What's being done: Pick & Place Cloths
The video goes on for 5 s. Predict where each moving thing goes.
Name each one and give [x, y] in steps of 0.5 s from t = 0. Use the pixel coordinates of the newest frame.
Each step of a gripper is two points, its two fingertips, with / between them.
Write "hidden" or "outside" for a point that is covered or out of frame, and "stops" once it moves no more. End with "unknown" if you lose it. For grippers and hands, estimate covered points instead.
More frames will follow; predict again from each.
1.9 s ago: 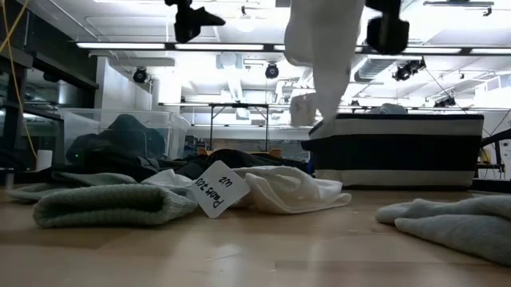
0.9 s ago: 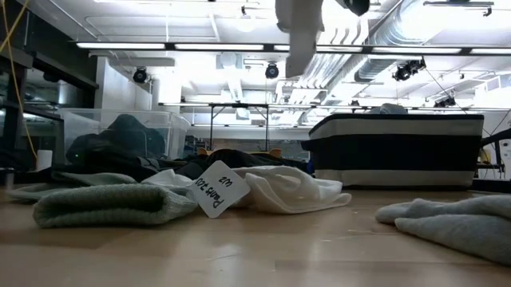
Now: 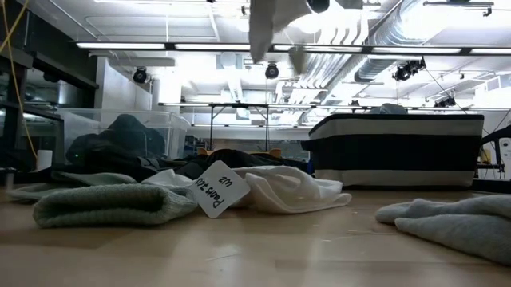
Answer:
white sock with tag: [273, 14] [270, 14] [264, 21] [258, 27] [241, 61] [238, 105] [238, 134] [232, 145] [230, 147] hidden hidden
robot's left gripper: outside outside outside outside [242, 44]/[243, 44] [242, 92]/[242, 92] [245, 118]/[245, 118] [234, 141]/[234, 141] [231, 146]/[231, 146] [236, 134]/[246, 131] [241, 121]/[255, 113]

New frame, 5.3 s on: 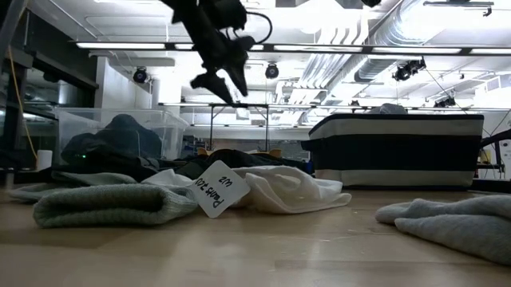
black garment: [112, 167] [112, 167] [112, 167] [112, 167] [112, 167] [113, 167] [114, 166] [138, 150] [162, 134] [163, 84] [159, 33]
robot's left gripper: [232, 105]/[244, 96] [188, 102]/[191, 95] [138, 134]/[117, 125] [135, 162]/[112, 157] [157, 163]/[132, 160] [160, 163]/[135, 160] [146, 161]/[145, 161] [152, 141]/[152, 141] [187, 62]/[187, 62] outside outside
robot's right gripper: outside outside/[326, 0] outside/[333, 2] outside/[382, 9] outside/[417, 34] outside/[434, 4] outside/[439, 9] stops

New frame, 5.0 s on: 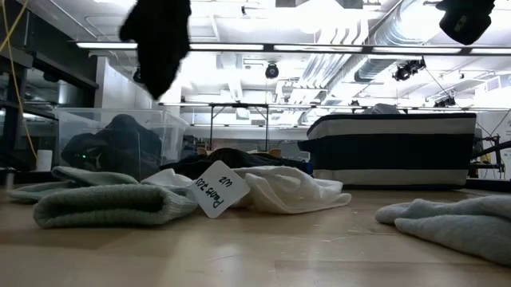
black garment: [159, 33] [150, 65] [150, 105] [143, 120] [137, 130] [138, 130] [138, 130] [138, 130] [137, 130] [132, 128] [120, 123]
robot's left gripper: outside [156, 14]/[156, 14] [149, 57]/[149, 57] [115, 97]/[115, 97] [91, 126]/[91, 126] [101, 107]/[110, 109] [141, 92]/[155, 89] [156, 109]/[167, 109] [147, 118]/[156, 122] [134, 119]/[135, 119] [100, 95]/[100, 95]

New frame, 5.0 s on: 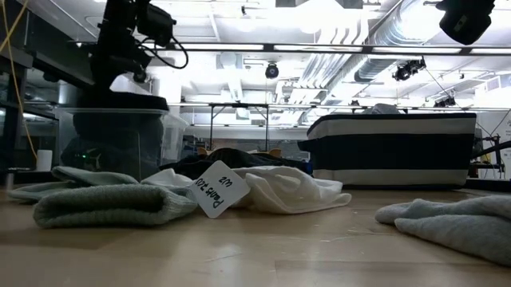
black garment: [120, 122] [121, 132] [123, 135] stops
robot's left gripper: [100, 95]/[100, 95] [107, 126]/[107, 126] [116, 135]/[116, 135] [115, 136]/[121, 136] [118, 123]/[135, 120] [148, 90]/[158, 85] [173, 75]/[181, 66] [180, 67]/[188, 58] [216, 102]/[227, 94] [221, 149]/[234, 147] [220, 152]/[247, 151]

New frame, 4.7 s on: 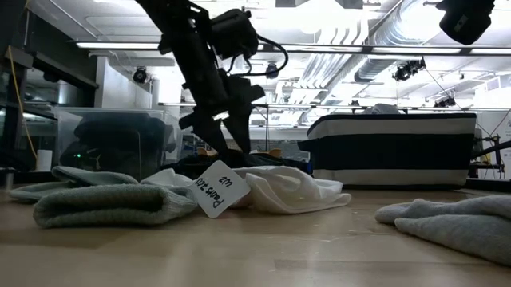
black cap-like cloth: [236, 165] [236, 167] [235, 165] [233, 149] [234, 96] [198, 69] [143, 83] [125, 103] [130, 119] [136, 134] [134, 139]
robot's left gripper: [227, 155]/[246, 151] [214, 167]/[244, 166] [217, 175]/[235, 175] [234, 141]/[237, 140] [235, 65]/[237, 64] [197, 46]/[198, 45] [131, 63]/[133, 63] [129, 90]/[131, 90] [134, 121]/[136, 122] [135, 143]/[137, 144] [128, 161]/[130, 162]

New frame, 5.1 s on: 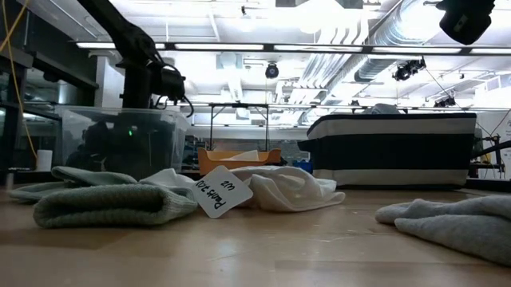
white cloth with handwritten label: [246, 189] [246, 189] [246, 189] [246, 189] [246, 189] [246, 189] [246, 189] [247, 187] [248, 170] [230, 117] [211, 63]
robot's left gripper: [125, 164]/[128, 165] [127, 142]/[141, 143] [131, 114]/[154, 113] [166, 92]/[180, 84] [195, 92]/[197, 79] [240, 127]/[227, 123] [247, 174]/[236, 181] [239, 187]/[235, 191] [249, 141]/[249, 141] [248, 57]/[248, 57] [211, 24]/[212, 23]

